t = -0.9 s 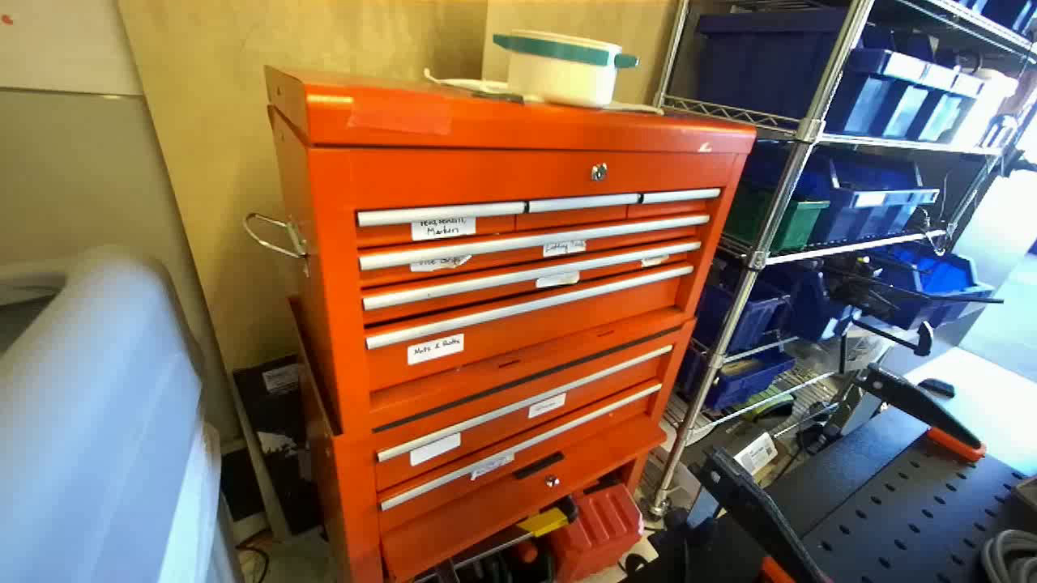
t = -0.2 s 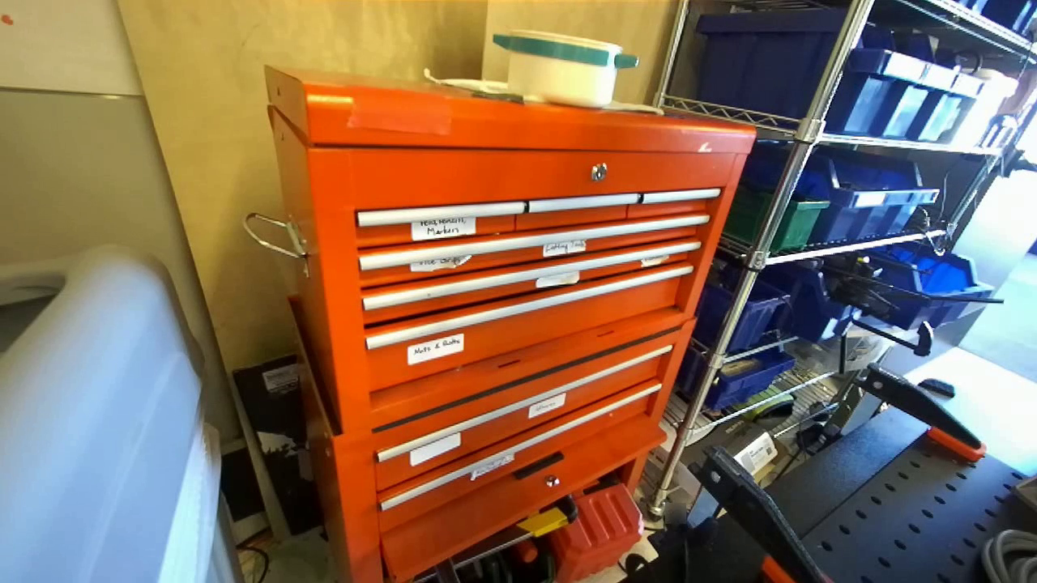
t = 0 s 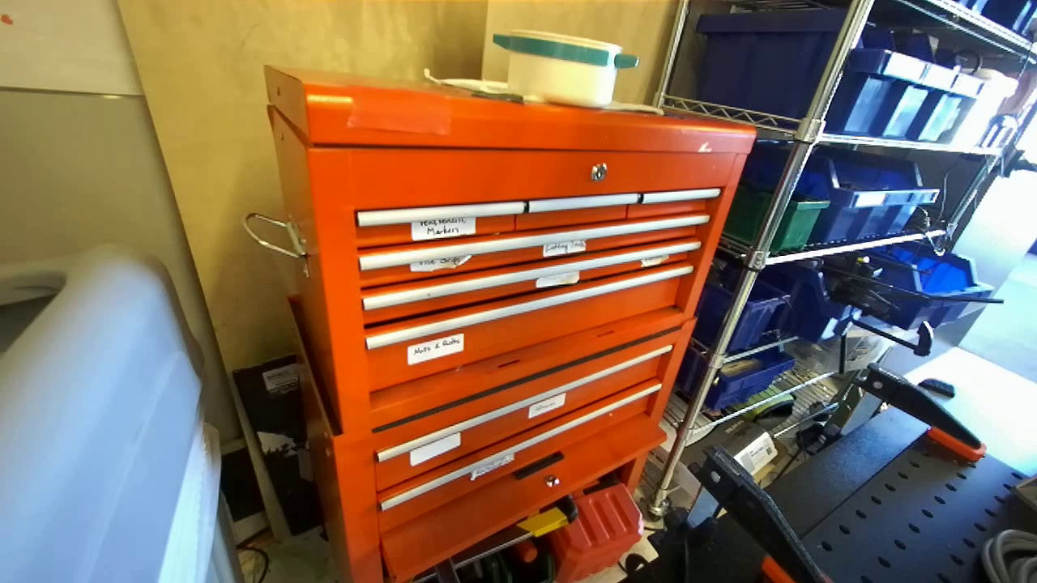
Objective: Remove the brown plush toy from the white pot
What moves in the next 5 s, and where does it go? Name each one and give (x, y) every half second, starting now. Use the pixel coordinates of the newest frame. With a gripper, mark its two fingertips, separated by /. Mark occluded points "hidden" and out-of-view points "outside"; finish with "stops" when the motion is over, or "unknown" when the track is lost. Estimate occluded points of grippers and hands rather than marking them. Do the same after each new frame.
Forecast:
brown plush toy: hidden hidden hidden hidden hidden hidden hidden hidden hidden (546, 37) (597, 24)
black robot gripper: outside outside outside (556, 0)/(601, 15) (553, 8)/(599, 24) (551, 17)/(596, 34) (548, 28)/(592, 44) (547, 42)/(587, 52) (558, 59)/(578, 63) (552, 42)/(566, 46) outside

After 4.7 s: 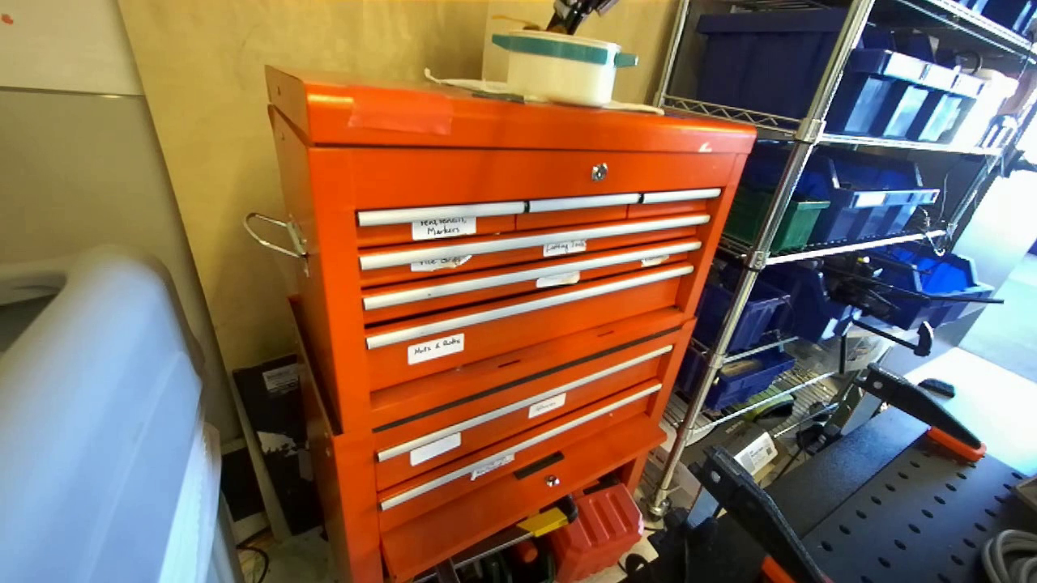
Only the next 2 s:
brown plush toy: (546, 37) (622, 17) (689, 13) (694, 96) (695, 104)
black robot gripper: (548, 32)/(562, 37) outside outside (702, 89)/(712, 94) (697, 96)/(708, 100)

